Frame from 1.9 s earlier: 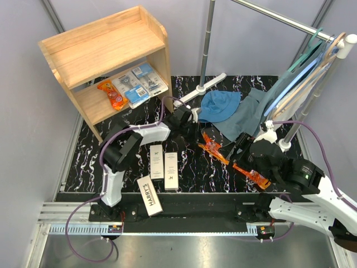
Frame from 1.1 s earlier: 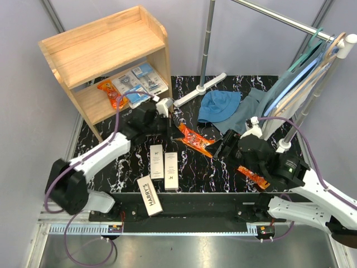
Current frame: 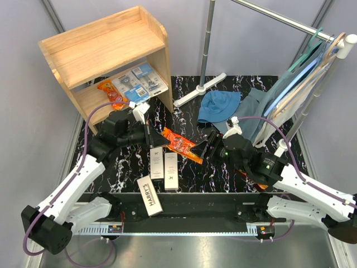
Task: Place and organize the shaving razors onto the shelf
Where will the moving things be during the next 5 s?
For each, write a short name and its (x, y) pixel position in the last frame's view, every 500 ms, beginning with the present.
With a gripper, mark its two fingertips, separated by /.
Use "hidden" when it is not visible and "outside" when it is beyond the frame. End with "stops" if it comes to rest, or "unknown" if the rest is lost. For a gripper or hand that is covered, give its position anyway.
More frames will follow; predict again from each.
orange razor pack: (182, 145) (182, 142) (184, 143) (184, 143) (181, 145) (171, 145) (139, 131) (111, 110) (103, 95) (94, 95) (91, 98)
robot's left gripper: (169, 142)/(169, 142) (169, 139)/(169, 139) (169, 140)/(170, 140) (160, 143)/(172, 143) (127, 129)/(146, 128) (69, 138)/(94, 129) (57, 140)/(84, 129) (54, 144)/(81, 133) (54, 148)/(81, 137) (49, 150)/(75, 138) (47, 151)/(73, 139)
robot's right gripper: (191, 149)/(201, 153) (190, 150)/(196, 153) (194, 152)/(194, 152) (195, 152)/(195, 152) (194, 153)/(194, 153) (185, 155)/(185, 155) (153, 139)/(153, 139) (126, 120)/(126, 120) (115, 107)/(115, 107) (96, 101)/(96, 101) (96, 111)/(96, 111)

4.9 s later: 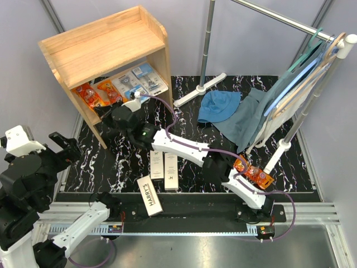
orange razor pack: (91, 98) (91, 100) (92, 105) (93, 107) (94, 110) (93, 109) (92, 105) stops
robot's left gripper: (47, 151)/(74, 139) (47, 152)/(73, 139) (48, 152)/(75, 141) (51, 153)/(77, 141) (53, 154)/(79, 144) (55, 155)/(82, 144) (56, 155)/(82, 144) (57, 155)/(83, 144) (59, 155)/(85, 145) (72, 154)/(98, 147) (114, 147)/(135, 143)
robot's right gripper: (96, 110)/(96, 110) (96, 113)/(96, 113) (93, 118)/(96, 121) (94, 124)/(102, 130) (98, 123)/(104, 128) (96, 121)/(97, 121) (95, 116)/(97, 118) (90, 116)/(101, 123) (95, 121)/(107, 127) (118, 127)/(130, 133) (180, 140)/(191, 147)

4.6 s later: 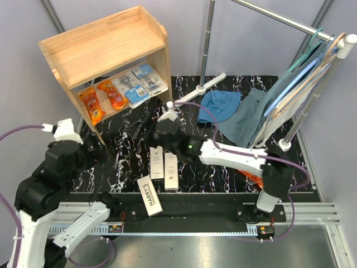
orange razor pack: (253, 173) hidden (253, 173) (253, 173) (253, 173) (253, 173) (253, 173) (246, 167) (227, 154) (208, 152) (195, 153)
robot's left gripper: (80, 152)/(105, 146) (122, 146)/(142, 143) (165, 148)/(184, 148) (194, 152)/(211, 153) (224, 159)/(239, 160) (232, 167)/(242, 166) (241, 167)/(241, 167) (232, 164)/(232, 164) (208, 147)/(208, 147) (186, 147)/(186, 147) (180, 150)/(180, 150)
robot's right gripper: (127, 129)/(140, 135) (193, 145)/(204, 153) (223, 158)/(234, 167) (227, 159)/(239, 168) (245, 160)/(255, 171) (253, 161)/(261, 173) (254, 160)/(262, 173) (251, 162)/(260, 174) (236, 160)/(247, 171) (220, 160)/(231, 169) (208, 159)/(218, 167)

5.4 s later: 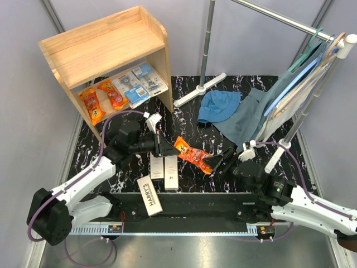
orange razor pack: (194, 156) (194, 158) (193, 159) (193, 159) (191, 160) (179, 160) (146, 145) (120, 115) (107, 96) (103, 89) (97, 94)
robot's left gripper: (179, 152)/(179, 152) (179, 154)/(179, 154) (178, 156)/(178, 156) (169, 155)/(178, 156) (134, 133)/(154, 135) (93, 132)/(118, 130) (70, 133)/(97, 128) (65, 140)/(91, 134) (63, 146)/(88, 139) (53, 146)/(78, 139) (41, 141)/(66, 133)
robot's right gripper: (203, 160)/(211, 167) (203, 160)/(207, 163) (205, 162)/(205, 163) (205, 162)/(206, 163) (204, 164)/(205, 164) (194, 162)/(194, 162) (157, 146)/(158, 146) (129, 118)/(130, 119) (120, 97)/(121, 98) (113, 87)/(114, 88) (109, 96)/(110, 96)

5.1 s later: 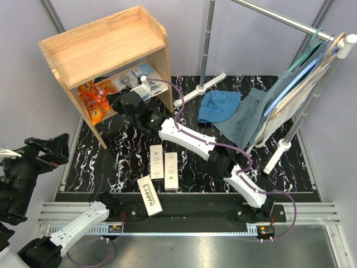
orange razor pack: (96, 95) (96, 97) (96, 98) (101, 97) stops
robot's left gripper: (41, 141)/(66, 133) (46, 141)/(71, 133) (45, 142)/(70, 135) (47, 144)/(72, 136) (51, 144)/(76, 137) (55, 144)/(80, 137) (58, 144)/(83, 138) (109, 146)/(131, 144) (132, 162)/(151, 159) (143, 162)/(162, 159) (147, 161)/(164, 159)
robot's right gripper: (109, 97)/(110, 98) (110, 100)/(111, 100) (108, 100)/(111, 102) (104, 101)/(113, 105) (102, 101)/(114, 106) (105, 100)/(120, 106) (115, 100)/(131, 106) (136, 114)/(154, 119) (171, 135)/(188, 140) (190, 148)/(205, 154) (195, 150)/(210, 156)

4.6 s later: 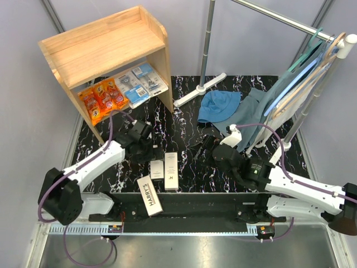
white razor box with H logo: (157, 162) (157, 162) (157, 162) (157, 162) (157, 155) (161, 140) (167, 133) (171, 131) (172, 131) (173, 133) (174, 133)
robot's left gripper: (145, 162)/(163, 160) (148, 161)/(165, 159) (148, 158)/(163, 157) (150, 160)/(161, 159) (150, 158)/(161, 157) (155, 134)/(166, 132) (162, 130)/(172, 126) (166, 130)/(175, 125) (167, 130)/(176, 125) (165, 133)/(177, 125) (157, 130)/(173, 123)
robot's right gripper: (191, 148)/(207, 154) (196, 150)/(210, 157) (198, 152)/(212, 158) (198, 153)/(213, 159) (198, 154)/(213, 161) (190, 149)/(206, 154) (171, 149)/(187, 151) (171, 148)/(183, 151) (173, 146)/(179, 148) (176, 148)/(180, 149) (177, 148)/(181, 149)

